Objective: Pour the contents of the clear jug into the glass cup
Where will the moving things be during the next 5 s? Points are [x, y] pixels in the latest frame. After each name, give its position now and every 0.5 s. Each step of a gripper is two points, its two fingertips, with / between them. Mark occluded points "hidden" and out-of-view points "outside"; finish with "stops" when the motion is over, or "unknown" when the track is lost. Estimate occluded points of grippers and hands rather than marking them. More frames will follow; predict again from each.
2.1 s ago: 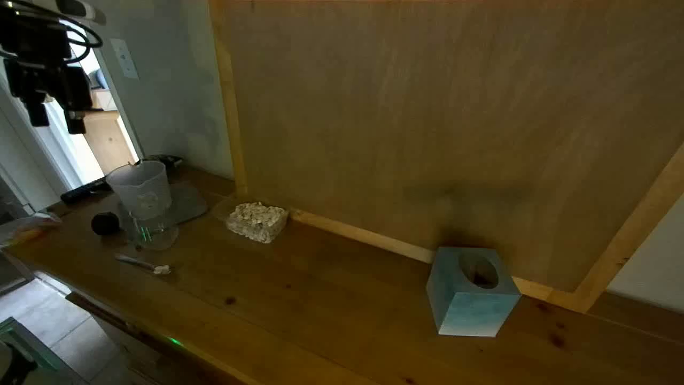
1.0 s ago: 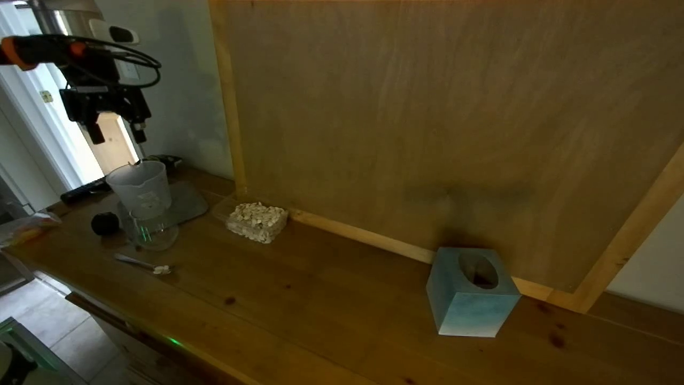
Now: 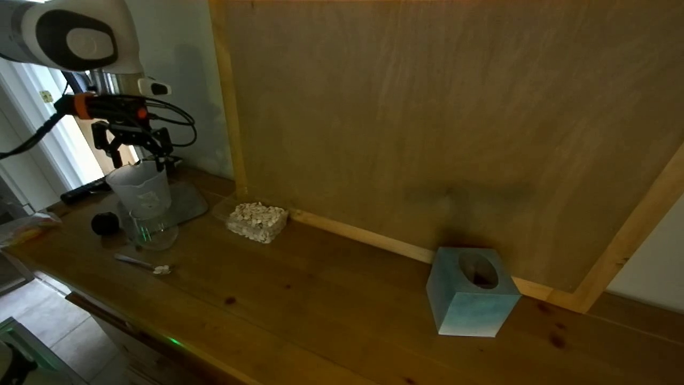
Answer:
gripper: [161, 170]/[123, 167] [166, 175]/[130, 173] [174, 176]/[138, 174] [179, 172]/[145, 170] [181, 172]/[147, 170] [185, 174]/[150, 174] [177, 176]/[152, 176] [181, 172]/[146, 173] [175, 175]/[157, 176] [170, 175]/[169, 175] [172, 173]/[171, 173]

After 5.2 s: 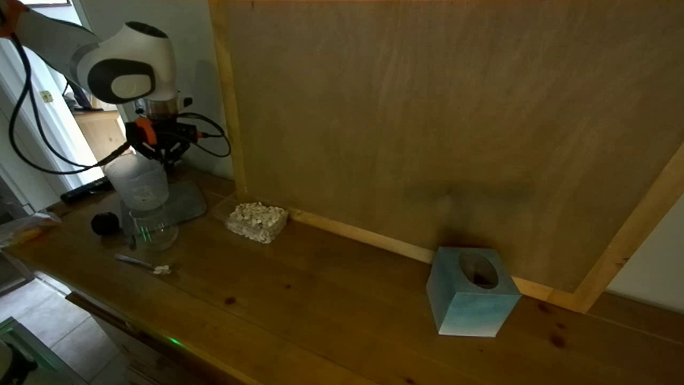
clear plastic measuring jug: [140, 182] [133, 180] [133, 178] [127, 175] [122, 172] [121, 169] [120, 167] [121, 168] [119, 164] stops
gripper: [167, 169]/[166, 169] [161, 167]/[159, 167] [161, 164]/[159, 164] [155, 164]/[154, 164] [149, 159]/[148, 159] [148, 156]/[146, 156] [150, 154]/[148, 155] [151, 156]/[150, 156] [147, 151]/[146, 151] stops

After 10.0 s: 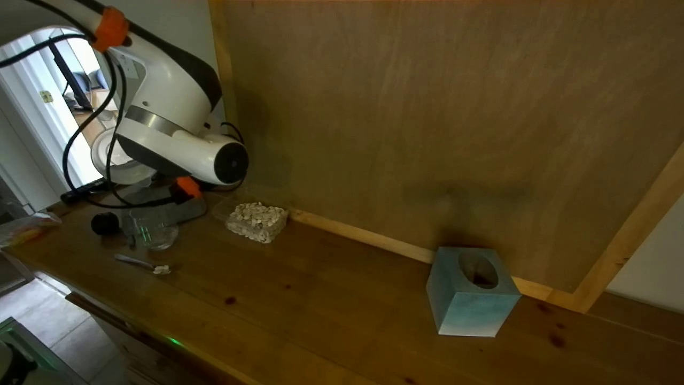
clear plastic measuring jug: [127, 154] [133, 158] [133, 164] [129, 172] [130, 177] [143, 183] [150, 188] stops
gripper: [153, 143]/[152, 143] [158, 147]/[157, 147] [159, 154]/[157, 155] [155, 164]/[154, 164] [159, 166]/[157, 166] [170, 171]/[168, 171] [175, 175]/[174, 176] [182, 176]/[172, 177] [189, 170]/[161, 173] [183, 149]/[147, 154] [162, 139]/[121, 143]

